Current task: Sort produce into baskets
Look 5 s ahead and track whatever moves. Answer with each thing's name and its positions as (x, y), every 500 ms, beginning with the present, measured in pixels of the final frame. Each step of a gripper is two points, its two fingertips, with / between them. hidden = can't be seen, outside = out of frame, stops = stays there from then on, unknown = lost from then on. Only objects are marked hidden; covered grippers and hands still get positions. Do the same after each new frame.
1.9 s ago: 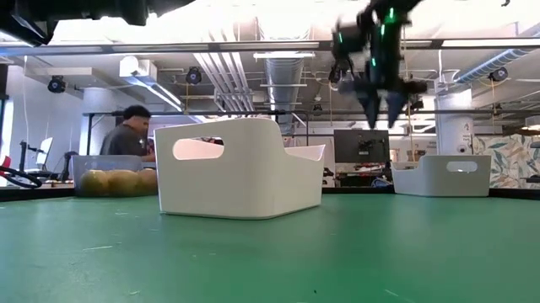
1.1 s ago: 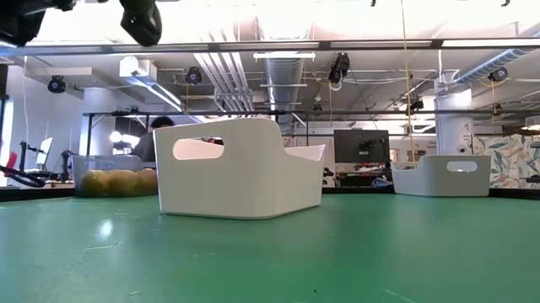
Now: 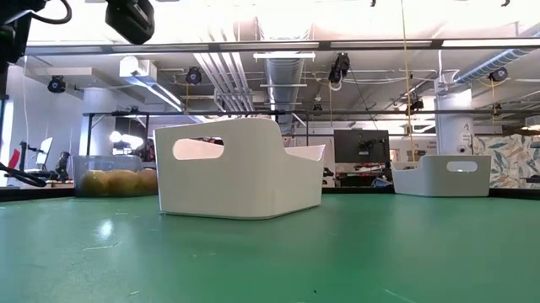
small dark produce item: hidden hidden hidden (482, 134) (419, 139) hidden hidden hidden hidden hidden hidden
robot's right gripper: outside outside outside (495, 139)/(491, 135) (416, 141)/(422, 139) (423, 171)/(435, 166) (396, 125)/(409, 126) outside outside outside outside

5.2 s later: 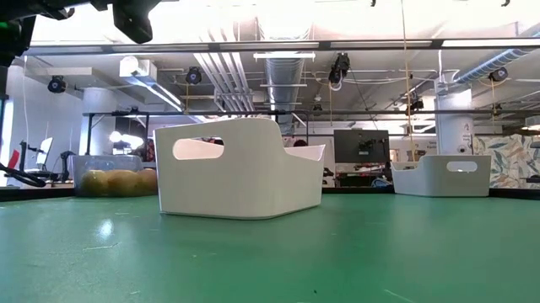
robot's left gripper: outside outside outside outside outside outside (227, 52)/(226, 46) (208, 53)/(207, 50) (163, 71)/(161, 68) (151, 86)/(149, 83) (139, 83)/(137, 80)
robot's right gripper: outside (530, 113)/(533, 115) (424, 124)/(431, 122) (440, 179)/(451, 177) (420, 162)/(435, 160) (305, 59)/(306, 61) (274, 111)/(274, 111) (357, 97)/(357, 97) (426, 67)/(426, 67) (450, 38)/(450, 38) (447, 65)/(447, 65)

